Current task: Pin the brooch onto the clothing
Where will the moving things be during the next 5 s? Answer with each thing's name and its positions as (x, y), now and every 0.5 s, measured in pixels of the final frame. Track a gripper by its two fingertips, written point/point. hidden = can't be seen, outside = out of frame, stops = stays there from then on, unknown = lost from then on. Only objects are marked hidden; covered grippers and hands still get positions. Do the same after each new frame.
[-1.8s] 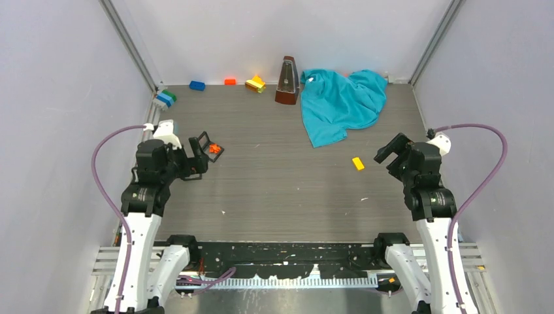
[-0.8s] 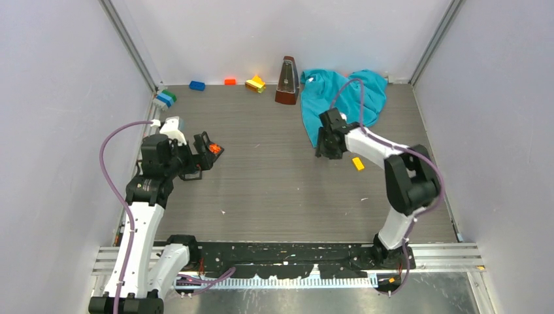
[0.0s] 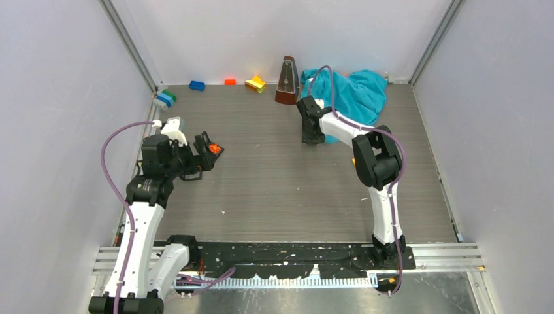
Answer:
teal T-shirt: (341, 103) (341, 103) (337, 109) (323, 132) (312, 149) (311, 150) (312, 149) (320, 135) (308, 139) (299, 144) (300, 145)
robot's left gripper: (191, 158)/(216, 155) (192, 159)/(217, 156) (193, 159)/(218, 158) (204, 163)/(226, 161) (234, 200)/(252, 198) (246, 214)/(262, 213) (259, 213)/(263, 212) (270, 145)/(271, 145) (230, 147)/(231, 147) stops
robot's right gripper: (310, 142)/(318, 142) (316, 143)/(316, 143) (315, 155)/(315, 155) (270, 193)/(271, 193) (273, 178)/(290, 175) (327, 165)/(345, 168) (334, 172)/(352, 176) (343, 166)/(366, 171) (346, 168)/(371, 178) (350, 161)/(369, 171) (355, 154)/(360, 156)

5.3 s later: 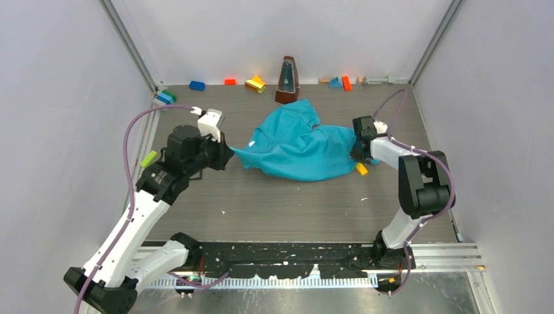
teal T-shirt: (300, 146) (301, 159) (288, 162) (293, 179) (293, 179) (293, 180) (293, 180) (289, 173) (290, 162) (314, 169) (306, 166)
small yellow rectangular block: (361, 168) (368, 180) (367, 179) (367, 179) hidden hidden hidden hidden (367, 179) hidden hidden
robot's left gripper: (232, 151)/(233, 151) (227, 154)/(228, 154) (200, 125)/(201, 125) (226, 151)/(226, 152) (225, 158)/(226, 159) (225, 158)/(226, 159) (225, 158)/(226, 159) (224, 155)/(225, 155) (197, 91)/(198, 91) (150, 105)/(151, 105) (225, 87)/(226, 87)
robot's right gripper: (358, 160)/(359, 160) (369, 171)/(370, 171) (395, 120)/(396, 121) (351, 145)/(367, 152) (332, 180)/(345, 185) (325, 187)/(336, 192) (328, 188)/(330, 189) (336, 168)/(336, 168) (390, 80)/(390, 80) (473, 100)/(473, 100) (398, 97)/(398, 98)

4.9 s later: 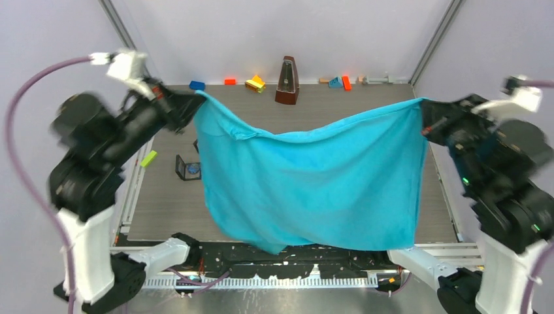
teal T-shirt: (311, 183) (295, 124) (295, 93) (289, 150) (288, 162) stops
robot's left gripper: (206, 92)/(207, 92) (224, 55)/(225, 55) (214, 91)/(215, 92) (221, 210)/(239, 210) (225, 198)/(243, 198) (212, 172)/(237, 173) (193, 172)/(221, 173) stops
robot's right gripper: (423, 100)/(423, 100) (389, 69)/(390, 69) (398, 79)/(398, 80) (368, 175)/(382, 189) (365, 169)/(382, 182) (347, 178)/(360, 187) (298, 191)/(305, 192) (251, 202)/(255, 201) (255, 210)/(259, 209) (254, 219)/(257, 218) (253, 224)/(257, 223)

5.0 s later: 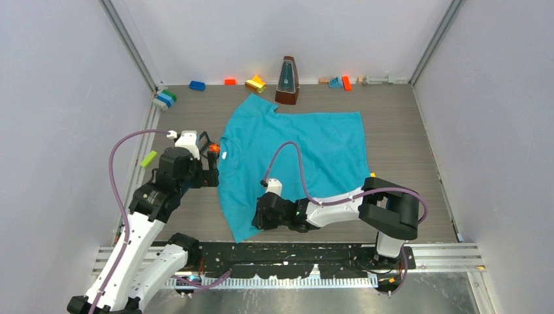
robot's left gripper: (189, 171)/(218, 171) (189, 171)/(218, 171) (199, 164)/(226, 164) (206, 152)/(227, 150) (206, 155)/(222, 153) (205, 150)/(219, 148) (206, 151)/(220, 149) (206, 149)/(220, 147) (205, 148)/(222, 146) (208, 147)/(219, 146) (206, 145)/(215, 145)
robot's right gripper: (253, 223)/(257, 223) (254, 228)/(258, 227) (247, 218)/(263, 212) (272, 176)/(290, 173) (289, 175)/(307, 174) (284, 179)/(300, 178) (283, 179)/(299, 179) (282, 180)/(298, 180) (281, 182)/(297, 182) stops

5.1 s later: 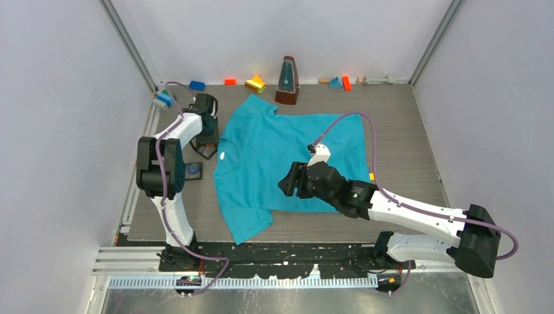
orange brooch: (210, 143) hidden (267, 159) (274, 162) (274, 162) (274, 162) (283, 164) (281, 179) hidden hidden hidden
robot's left gripper: (206, 145)/(214, 144) (210, 133)/(219, 133) (259, 157)/(266, 163) (269, 163)/(275, 170) (269, 163)/(275, 170) (269, 163)/(275, 171) (258, 155)/(278, 175) (251, 170)/(274, 170) (257, 191)/(275, 183) (262, 192)/(271, 186) (265, 190)/(269, 187)
robot's right gripper: (280, 184)/(295, 184) (286, 180)/(302, 180) (289, 170)/(299, 174) (277, 170)/(282, 173) (277, 166)/(280, 168) (276, 167)/(277, 168) (283, 167)/(283, 167) (280, 186)/(281, 186) (274, 192)/(274, 191) (269, 193)/(269, 193) (267, 193)/(267, 193)

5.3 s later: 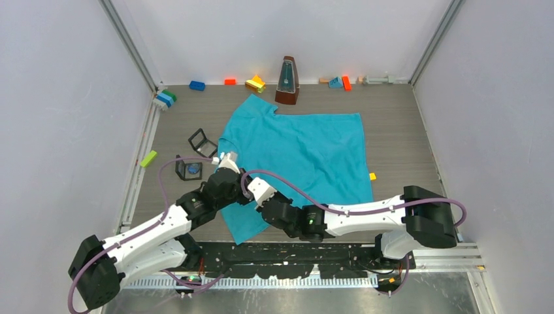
orange brooch: hidden (265, 173) (260, 165) (266, 176) (268, 182) (267, 182) (266, 181) (267, 180) (267, 180) (266, 178) (252, 175)
robot's left gripper: (267, 189)/(267, 189) (265, 173)/(266, 173) (256, 159)/(257, 159) (265, 174)/(265, 175) (267, 180)/(267, 181) (267, 180)/(267, 181) (267, 180)/(267, 181) (267, 179)/(267, 180) (268, 178)/(268, 179) (264, 179)/(264, 179) (248, 177)/(249, 177)
robot's right gripper: (268, 194)/(268, 194) (264, 201)/(277, 190) (279, 183)/(296, 174) (278, 176)/(283, 172) (274, 178)/(276, 176) (269, 183)/(270, 181) (269, 181)/(269, 181) (269, 180)/(270, 179) (275, 187)/(280, 182) (292, 174)/(304, 174) (311, 188)/(326, 191)

